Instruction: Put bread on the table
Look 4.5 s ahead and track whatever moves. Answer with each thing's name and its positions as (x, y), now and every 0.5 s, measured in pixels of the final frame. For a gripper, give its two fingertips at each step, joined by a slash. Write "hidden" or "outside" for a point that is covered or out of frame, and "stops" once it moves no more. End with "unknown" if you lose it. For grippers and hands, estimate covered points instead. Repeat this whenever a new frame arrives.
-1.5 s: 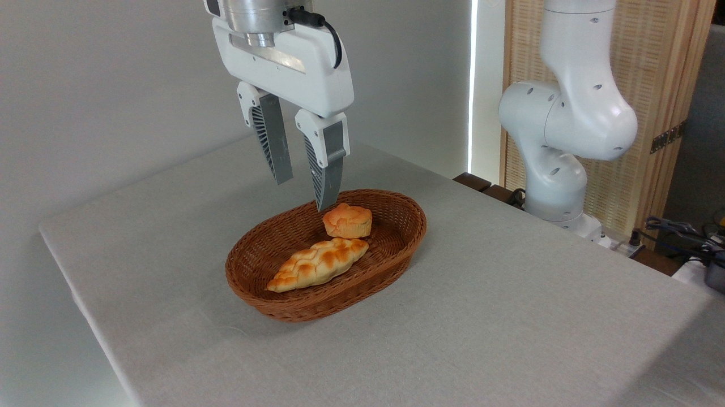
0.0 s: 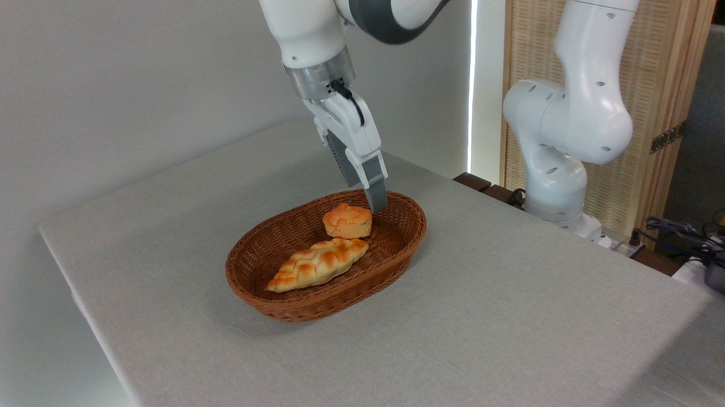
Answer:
round orange bread roll: (348, 222) (346, 222) (344, 222) (343, 223) (323, 221) (303, 272) (302, 352) (305, 373) stops
robot gripper: (355, 189)/(379, 211) (352, 199)/(369, 220) (348, 209)/(359, 229) (348, 220)/(351, 231) (326, 217)/(333, 226) (305, 265)/(319, 275) (299, 332)/(322, 348) (292, 324)/(329, 354) (274, 214)/(314, 245) (270, 195)/(310, 222)

